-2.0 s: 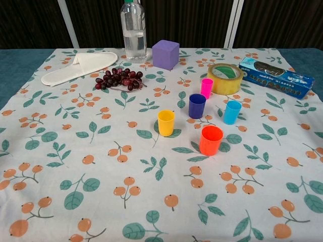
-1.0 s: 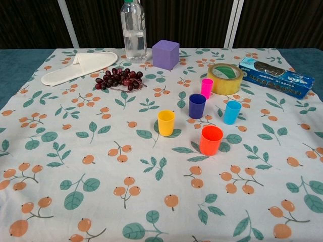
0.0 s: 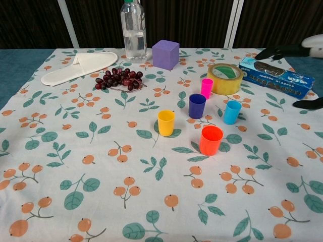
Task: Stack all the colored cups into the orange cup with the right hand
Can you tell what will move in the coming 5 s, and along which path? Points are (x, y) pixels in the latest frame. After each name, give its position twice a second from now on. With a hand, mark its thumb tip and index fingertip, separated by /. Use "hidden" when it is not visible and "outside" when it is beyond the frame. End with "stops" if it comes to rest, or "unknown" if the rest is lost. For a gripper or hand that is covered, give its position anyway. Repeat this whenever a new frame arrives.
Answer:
dark blue cup: (197, 106) (197, 106) (197, 106) (197, 106) (197, 106) (197, 106) (197, 106) (195, 105) (194, 95) (216, 101) (214, 121)
right robot hand: (293, 104)/(255, 58) (219, 104)/(191, 67) (195, 97)/(181, 77) (195, 101)/(185, 84) (198, 105)/(189, 92) (198, 107)/(191, 95) (198, 108)/(192, 96) (197, 106)/(190, 95) (197, 96)/(187, 83) (222, 103)/(207, 88) (220, 124)/(205, 109)

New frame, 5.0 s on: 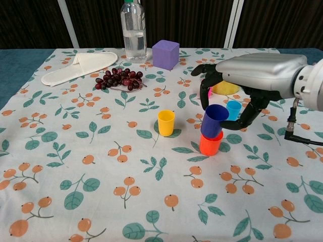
dark blue cup: (214, 121) (214, 121) (214, 126) (214, 128) (212, 138) stops
yellow cup: (166, 123) (166, 123) (166, 123) (166, 123) (166, 123) (166, 123) (166, 123) (166, 123) (167, 123) (166, 124) (168, 114)
right robot hand: (220, 124)/(205, 109) (219, 124)/(205, 110) (219, 129)/(206, 114) (220, 131)/(206, 116) (221, 133)/(194, 102) (197, 117)/(176, 92) (178, 119)/(164, 100) (173, 124)/(162, 109) (172, 125)/(163, 111) (170, 126)/(163, 112) (173, 116)/(165, 101)

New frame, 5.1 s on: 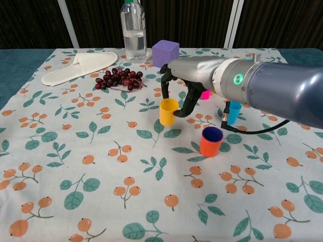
yellow cup: (168, 112) (204, 102) (216, 117) (218, 125) (215, 132) (212, 140) stops
right robot hand: (174, 113)/(166, 99) (212, 102)/(201, 87) (225, 118)/(212, 102) (227, 126)/(216, 110) (229, 118)/(215, 100) (235, 104)/(218, 83) (242, 105)/(229, 90) (240, 111)/(228, 98) (238, 113)/(229, 101) (235, 114)/(228, 102) (233, 110)/(226, 99)

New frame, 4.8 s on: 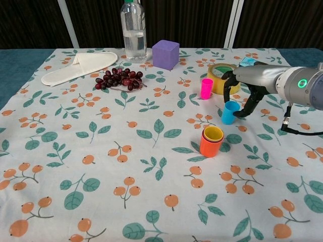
light blue cup: (230, 112) (229, 105) (229, 110) (224, 119) (220, 124) (214, 136) (212, 139) stops
right robot hand: (233, 113)/(227, 102) (233, 106)/(226, 94) (236, 112)/(224, 99) (230, 120)/(219, 107) (227, 126)/(215, 113) (227, 130)/(207, 107) (214, 100)/(197, 80) (196, 81)/(187, 67) (197, 81)/(190, 69) (204, 86)/(199, 76) (206, 87)/(202, 78)

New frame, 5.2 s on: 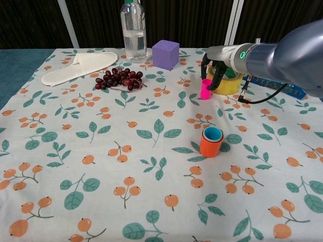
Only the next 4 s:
pink cup: (206, 89) (204, 86) (213, 90) (227, 106) (224, 115) (220, 123) (214, 136) (212, 139) (212, 139)
right robot hand: (207, 88)/(204, 79) (204, 85)/(202, 76) (217, 89)/(208, 80) (234, 107)/(222, 95) (232, 116)/(220, 104) (227, 124)/(215, 113) (228, 130)/(200, 94) (282, 98)/(254, 41) outside

